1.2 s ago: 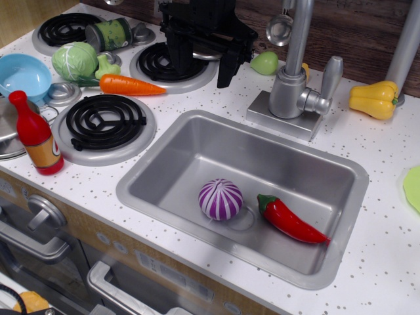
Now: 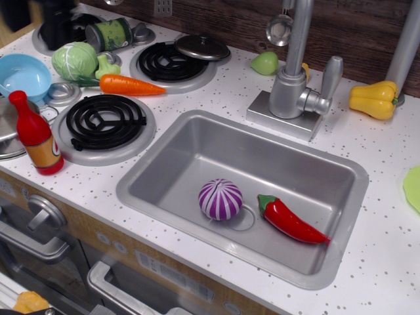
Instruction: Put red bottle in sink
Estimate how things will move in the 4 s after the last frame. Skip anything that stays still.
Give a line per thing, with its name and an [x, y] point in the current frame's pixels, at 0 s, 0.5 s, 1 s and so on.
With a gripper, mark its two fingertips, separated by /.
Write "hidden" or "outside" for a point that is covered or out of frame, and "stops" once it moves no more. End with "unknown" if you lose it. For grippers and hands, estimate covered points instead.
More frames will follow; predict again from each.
red bottle: [37, 136] [37, 136] [37, 136] [37, 136] [47, 125] [74, 116] [161, 132] [213, 162] [230, 187]
black gripper: [14, 30]/[58, 46] [2, 85]/[42, 97] [0, 101]/[30, 113] [3, 107]/[28, 117] [19, 95]/[40, 103] [52, 86]/[69, 91] [146, 102]/[164, 107] [201, 135]/[220, 139] [219, 161]/[239, 166]

